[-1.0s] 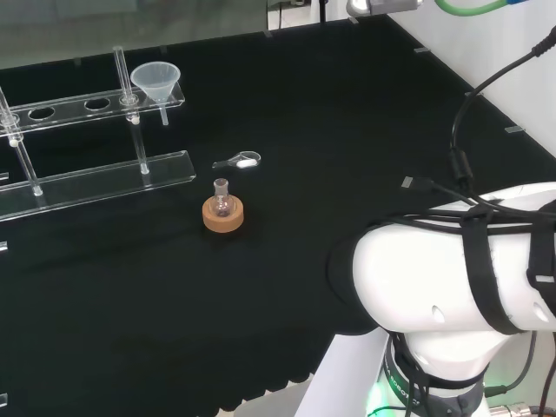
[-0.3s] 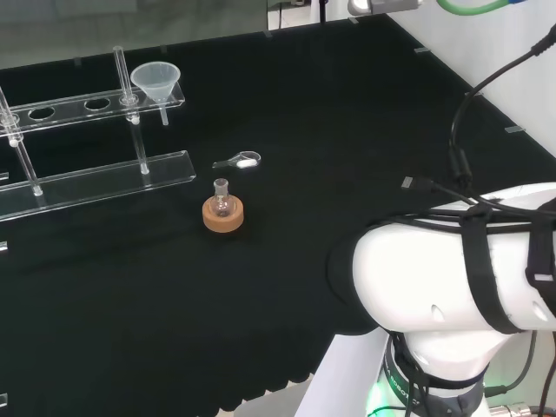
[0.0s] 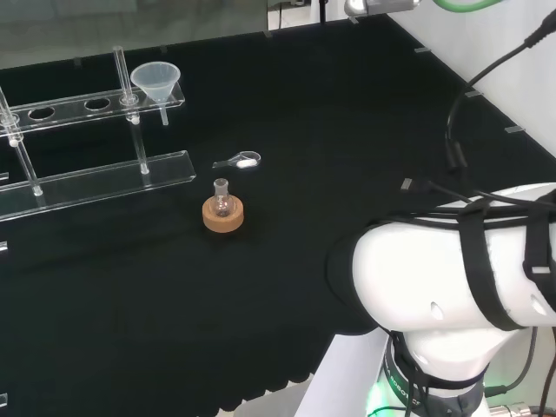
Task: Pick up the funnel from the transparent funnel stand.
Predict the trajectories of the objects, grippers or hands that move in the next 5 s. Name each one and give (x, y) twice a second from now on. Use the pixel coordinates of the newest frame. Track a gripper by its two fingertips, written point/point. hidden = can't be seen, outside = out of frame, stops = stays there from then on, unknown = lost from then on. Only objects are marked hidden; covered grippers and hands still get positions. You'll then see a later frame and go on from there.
robot gripper: outside outside outside outside (164, 46)/(162, 17) (159, 61)/(156, 31) (150, 85)/(146, 53) (147, 92)/(143, 60) (145, 96)/(141, 63) (146, 99)/(141, 66) (148, 101)/(142, 68)

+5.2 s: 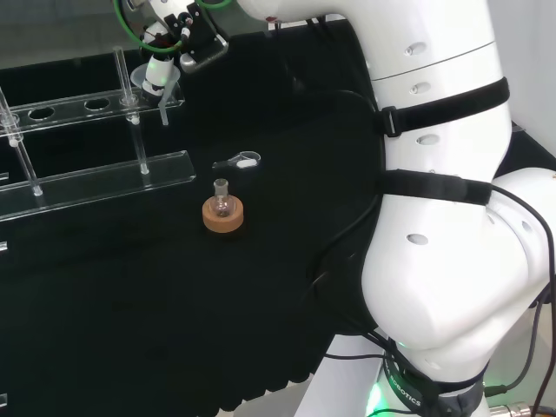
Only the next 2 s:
translucent plastic funnel: (157, 85) (158, 87) (158, 89) (150, 57) (148, 42)
robot gripper: (149, 102)/(142, 70) (152, 103)/(146, 76) (155, 104)/(149, 83) (146, 81)/(142, 58) (144, 69)/(140, 45)

